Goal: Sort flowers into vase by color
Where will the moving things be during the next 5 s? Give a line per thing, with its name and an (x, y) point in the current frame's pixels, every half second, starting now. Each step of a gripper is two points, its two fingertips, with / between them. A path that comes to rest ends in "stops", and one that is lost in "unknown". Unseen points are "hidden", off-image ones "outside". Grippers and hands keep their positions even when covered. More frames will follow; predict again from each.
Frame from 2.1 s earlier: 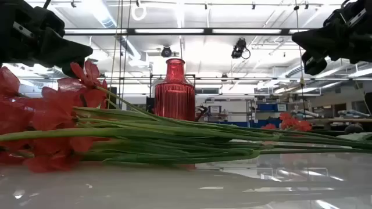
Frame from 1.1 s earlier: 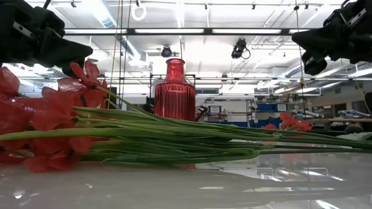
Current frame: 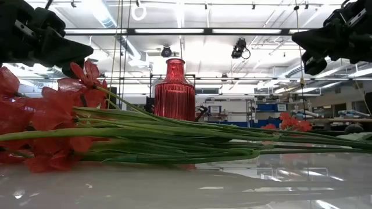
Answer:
robot's left gripper: (92, 52)/(91, 50) (93, 46)/(92, 44) (97, 39)/(97, 37) (101, 31)/(101, 28) outside (108, 27)/(108, 27) (87, 66)/(87, 66) (46, 108)/(49, 107) (33, 130)/(63, 123) (39, 143)/(63, 139) (46, 143)/(54, 142)
robot's right gripper: (294, 36)/(292, 38) (294, 36)/(292, 38) (288, 37)/(287, 39) (271, 35)/(271, 38) (246, 21)/(247, 23) (237, 16)/(238, 18) (244, 22)/(245, 24) (245, 21)/(246, 23) (247, 25)/(249, 29) (248, 27)/(252, 33) (248, 25)/(251, 31)

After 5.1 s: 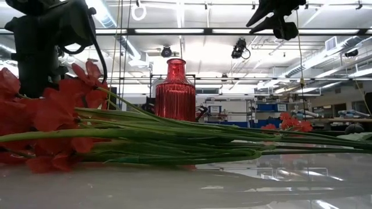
white flower bunch: hidden (121, 64) (139, 26) (143, 17) (142, 18) (143, 19) (150, 17) (150, 17) (144, 15) (134, 13) (126, 16)
robot's left gripper: (50, 140)/(54, 139) (120, 64)/(121, 63) (148, 13)/(148, 11) outside outside outside (153, 4)/outside (163, 7)/(163, 5) (156, 3)/(156, 2) (142, 1)/(142, 1) (139, 1)/(139, 1)
robot's right gripper: (248, 25)/(251, 31) (235, 9)/(237, 16) outside outside/(163, 5) outside outside outside outside outside outside outside

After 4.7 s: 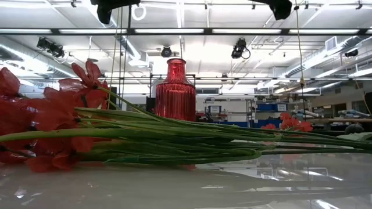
white flower bunch: (130, 13) (123, 18) (116, 22) (110, 29) (108, 42) (108, 54) (109, 63) (108, 68) stops
robot's left gripper: (140, 0)/outside (132, 3)/(132, 2) (113, 36)/(113, 36) (108, 55)/(109, 55) (107, 70)/(108, 70) (107, 78)/(108, 78) (105, 81)/(109, 80) (99, 88)/(111, 85) (84, 89)/(99, 77) (99, 85)/(110, 69) (131, 98)/(147, 80)

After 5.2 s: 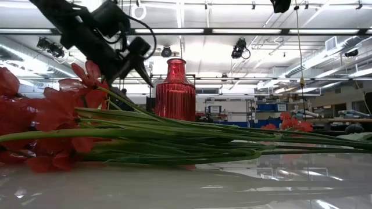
robot's left gripper: (137, 107)/(155, 88) (165, 123)/(186, 109) (182, 127)/(193, 121) (184, 138)/(193, 131) (174, 138)/(180, 135) (169, 140)/(169, 140) (188, 126)/(188, 126) (188, 85)/(188, 85) (182, 83)/(182, 83) (198, 113)/(200, 112) (193, 128)/(201, 124)

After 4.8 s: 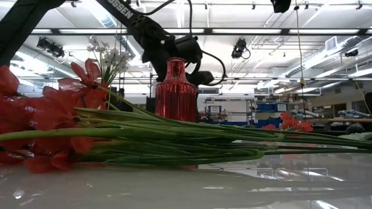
long-stemmed red flower bunch: (126, 132) (126, 132) (118, 132) (120, 132) (124, 132) stops
pink tulip: hidden hidden (201, 125) (205, 98) (206, 56) (189, 64) (168, 38) (170, 20) (175, 44) (130, 44) (105, 38)
dark rose with leaves: hidden hidden (233, 129) (228, 111) (232, 81) (228, 99) (229, 121) (227, 127) stops
robot's left gripper: (191, 125)/(198, 122) (194, 135)/(201, 131) (198, 139)/(199, 138) (222, 96)/(223, 96) (217, 45)/(218, 45) (201, 69)/(201, 69) (193, 26)/(193, 26) (186, 13)/(187, 12) (199, 38)/(199, 38) (153, 32)/(154, 32) (104, 15)/(105, 15)

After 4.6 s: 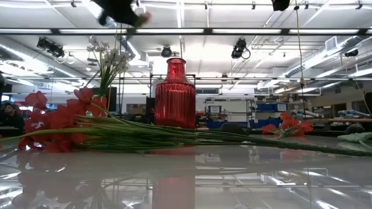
pink tulip: (119, 42) (102, 37) (86, 31) (95, 48) (94, 53) (96, 59) (97, 64) (98, 67) (100, 66) stops
robot's left gripper: (139, 24)/(139, 24) (99, 14)/(99, 14) (83, 10)/(83, 10) (93, 26)/(93, 26) (95, 33)/(97, 33) (98, 39)/(109, 39) (97, 36)/(109, 35) (92, 46)/(104, 45) (86, 36)/(96, 33) (109, 12)/(113, 2) (142, 12)/(145, 1)

